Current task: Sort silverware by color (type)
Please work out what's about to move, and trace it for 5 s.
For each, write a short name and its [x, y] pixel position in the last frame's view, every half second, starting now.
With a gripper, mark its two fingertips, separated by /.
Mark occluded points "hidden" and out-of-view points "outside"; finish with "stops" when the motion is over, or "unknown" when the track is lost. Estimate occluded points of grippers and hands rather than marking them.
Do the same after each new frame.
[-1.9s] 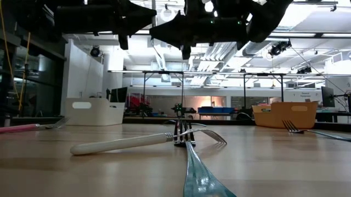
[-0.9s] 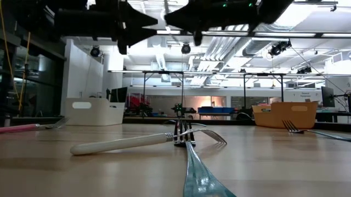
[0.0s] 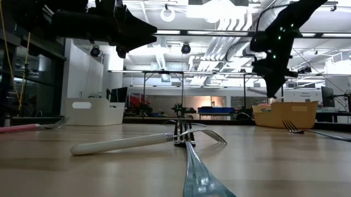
table knife: [263, 93] [269, 104] [270, 104] [271, 104] hidden hidden hidden hidden hidden hidden hidden
robot's left gripper: [156, 39]/[157, 31] [156, 40]/[157, 32] [156, 38]/[156, 31] [156, 38]/[156, 31] [156, 39]/[156, 31] [156, 39]/[156, 31] [155, 42]/[156, 35] [146, 45]/[146, 43] [122, 75]/[122, 75] [114, 85]/[114, 85] [107, 89]/[107, 89]
robot's right gripper: [270, 98]/[270, 98] [277, 107]/[278, 107] [278, 108]/[279, 108] [282, 109]/[282, 109] [285, 113]/[285, 113] [285, 115]/[285, 115] [282, 116]/[285, 114] [270, 94]/[271, 94] [228, 73]/[228, 73] [196, 55]/[196, 55] [173, 56]/[173, 56]

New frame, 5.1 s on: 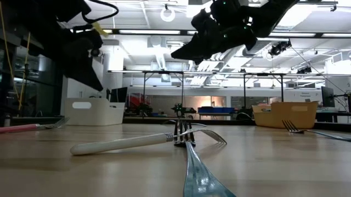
silver metal spoon: [185, 124] [185, 124] [185, 124] [185, 124] [185, 124] [185, 124] [171, 98] [159, 91] [143, 79] [131, 50] [128, 31]
robot's left gripper: [101, 89]/[101, 89] [103, 81]/[103, 81] [114, 72]/[114, 72] [113, 73]/[113, 73] [113, 73]/[113, 73] [113, 73]/[113, 73] [113, 73]/[113, 73] [114, 72]/[114, 72] [119, 61]/[119, 58] [122, 46]/[123, 40] [126, 30]/[125, 22]
robot's right gripper: [172, 55]/[172, 55] [173, 66]/[173, 66] [188, 101]/[190, 101] [186, 121]/[189, 121] [191, 126]/[192, 126] [190, 124]/[191, 124] [179, 98]/[179, 98] [161, 89]/[161, 89] [147, 89]/[147, 89] [133, 55]/[134, 56] [129, 39]/[129, 40]

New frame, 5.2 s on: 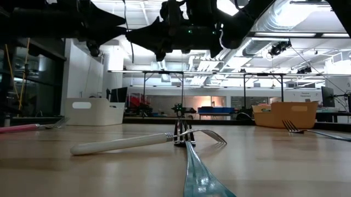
silver metal spoon: [128, 28] [128, 27] [128, 27] [131, 25] [119, 44] hidden hidden hidden hidden hidden hidden
robot's left gripper: [126, 29]/[125, 21] [126, 26]/[124, 18] [132, 17]/[131, 11] [137, 10]/[137, 10] [127, 41]/[127, 41] [113, 86]/[113, 86] [104, 109]/[104, 109] [104, 107]/[106, 107] [113, 84]/[114, 84] [124, 67]/[124, 67] [125, 59]/[125, 59]
robot's right gripper: [128, 36]/[128, 37] [128, 35]/[128, 36] [127, 34]/[128, 35] [128, 36]/[128, 40] [137, 63]/[138, 65] [139, 67]/[139, 67] stops

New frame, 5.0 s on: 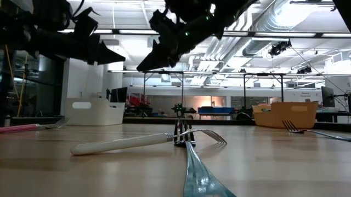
white-handled fork: [148, 141] [148, 141] [148, 141] [148, 141] [148, 141] [157, 139] [168, 132] [179, 91] [237, 75] [255, 88] [272, 101]
teal-handled fork: [196, 166] [196, 166] [196, 166] [196, 166] [196, 166] [160, 161] [118, 155] stops
robot's right gripper: [139, 69]/[139, 69] [147, 52]/[148, 53] [177, 55]/[176, 58] [189, 66]/[183, 72] [179, 104]/[171, 106] [188, 133]/[178, 133] [191, 140]/[189, 140] [197, 89]/[197, 89] [245, 79]/[245, 79] [273, 90]/[273, 90] [280, 103]/[280, 103]

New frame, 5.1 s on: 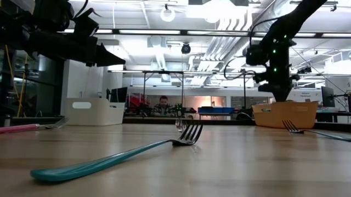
robot's left gripper: [125, 62]/[125, 62] [125, 62]/[125, 62] [125, 62]/[125, 62] [125, 62]/[125, 62] [125, 64]/[125, 64] [121, 69]/[121, 69] [101, 57]/[101, 57] [37, 64]/[34, 62] outside outside outside
robot's right gripper: [281, 107]/[281, 107] [282, 115]/[282, 115] [282, 116]/[284, 114] [264, 92]/[264, 92] [216, 69]/[216, 69] [178, 67]/[178, 67] [173, 65]/[173, 65] [174, 69]/[174, 69] stops

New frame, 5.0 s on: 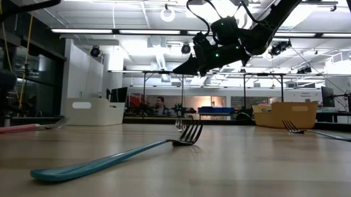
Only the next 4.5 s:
red-handled fork: hidden [3, 85] [37, 51] [85, 40] [113, 45] [119, 49] [119, 51] [132, 59] [202, 56] [298, 46]
robot's left gripper: outside outside [15, 66]/[13, 64] [85, 40]/[85, 38] [114, 48]/[114, 46] [117, 53]/[117, 51] [116, 54]/[116, 52] [120, 58]/[120, 51] [149, 51]/[146, 44] [153, 36]/[150, 30]
robot's right gripper: [174, 72]/[174, 72] [173, 72]/[173, 72] [170, 66]/[170, 65] [169, 40]/[170, 36] [172, 29]/[172, 21] [158, 51]/[155, 43] [149, 58]/[147, 55] [159, 66]/[159, 65] [227, 75]/[227, 75] [350, 12]/[350, 13]

